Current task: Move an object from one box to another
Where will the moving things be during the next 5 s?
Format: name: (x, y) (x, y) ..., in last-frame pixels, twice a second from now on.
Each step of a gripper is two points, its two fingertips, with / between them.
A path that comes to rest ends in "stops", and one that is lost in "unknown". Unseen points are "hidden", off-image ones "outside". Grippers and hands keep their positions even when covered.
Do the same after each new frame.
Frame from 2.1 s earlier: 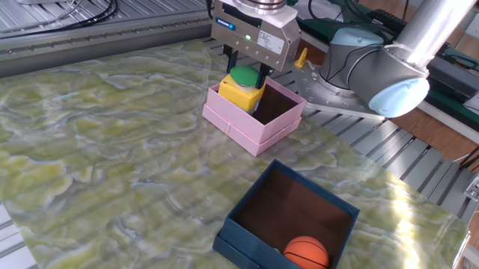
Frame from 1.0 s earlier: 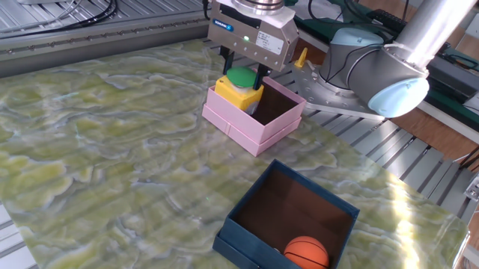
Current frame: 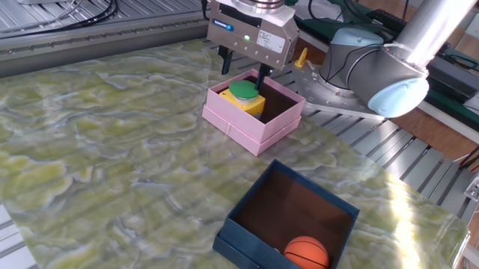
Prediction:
gripper: (254, 90)/(224, 77) (262, 88)/(230, 76) (284, 103)/(248, 89) (307, 129)/(268, 112) (326, 156)/(281, 139) (321, 166)/(288, 156) (306, 156)/(275, 147) (311, 176)/(265, 170) (315, 207)/(268, 202) (308, 236)/(276, 233) (308, 242)/(278, 239)

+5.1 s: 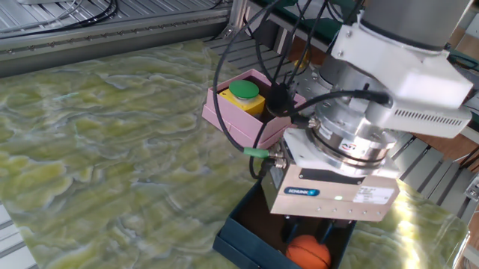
gripper: (312, 243)/(281, 240) (331, 233)/(286, 233) (331, 241)/(287, 244) (328, 250)/(283, 253) (322, 258)/(286, 260) (302, 253)/(297, 253) (303, 253)/(298, 253) (308, 252)/(303, 251) (306, 248)/(301, 247) (308, 243)/(303, 243) (310, 230)/(305, 230)

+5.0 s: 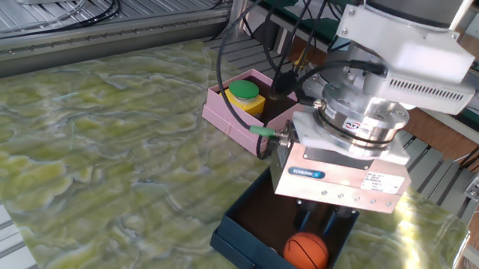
gripper: (311, 231)/(306, 230) (320, 238)/(308, 237) (338, 238)/(292, 238) (330, 241)/(285, 241) (327, 248)/(281, 249) (323, 253)/(278, 254) (313, 256)/(283, 257) (310, 257)/(284, 257) (299, 257)/(295, 257) (305, 255)/(300, 255) (307, 249)/(302, 249)

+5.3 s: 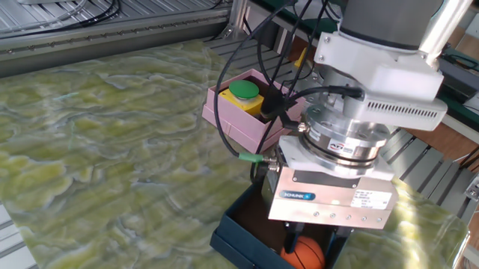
small orange basketball: (302, 257) (302, 258) (302, 258) (302, 259) (301, 259) (300, 260) (300, 261) (301, 262) (301, 262) (303, 264) (306, 267)
tiny black and white soccer ball: (269, 258) (269, 258) (268, 257) (268, 257) (267, 257) (267, 256) (263, 252) (254, 242) (246, 233) hidden hidden
gripper: (304, 251)/(299, 251) (324, 253)/(293, 253) (304, 250)/(299, 250) (307, 235)/(302, 235) (307, 227)/(302, 227) (317, 240)/(300, 240) (323, 249)/(288, 250) (323, 253)/(274, 252) (322, 261)/(273, 259) outside/(274, 268) outside

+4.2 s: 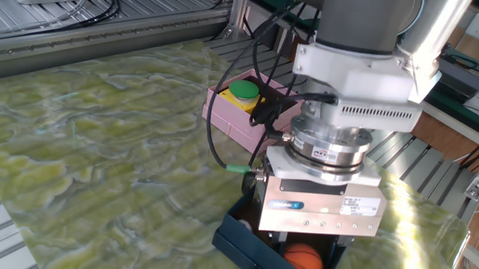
small orange basketball: (302, 262) (304, 265) (306, 267) (308, 263) (311, 253) (313, 234) (315, 215) (317, 196) (319, 194) (321, 191) (309, 168)
tiny black and white soccer ball: (242, 229) hidden hidden (278, 243) (278, 241) hidden hidden hidden hidden hidden hidden
gripper: (323, 264)/(275, 262) outside outside outside (309, 260)/(304, 260) (315, 241)/(309, 240) (318, 221)/(313, 220) (317, 198)/(312, 197) (312, 188)/(307, 187) (321, 191)/(315, 190) (323, 195)/(317, 194)

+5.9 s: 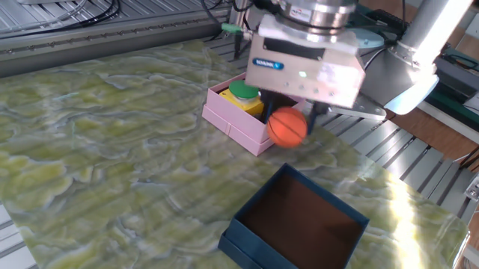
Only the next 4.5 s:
small orange basketball: (287, 127) (281, 105) (278, 84) (282, 63) (280, 61) (277, 69) (279, 74) (278, 78) (275, 88) (273, 101)
gripper: (287, 131)/(283, 130) (280, 105)/(276, 104) (277, 80)/(273, 79) (282, 58)/(278, 57) (277, 56)/(273, 55) (274, 67)/(271, 66) (282, 72)/(271, 71) (287, 74)/(264, 71) (292, 75)/(257, 71) (293, 75)/(258, 72)

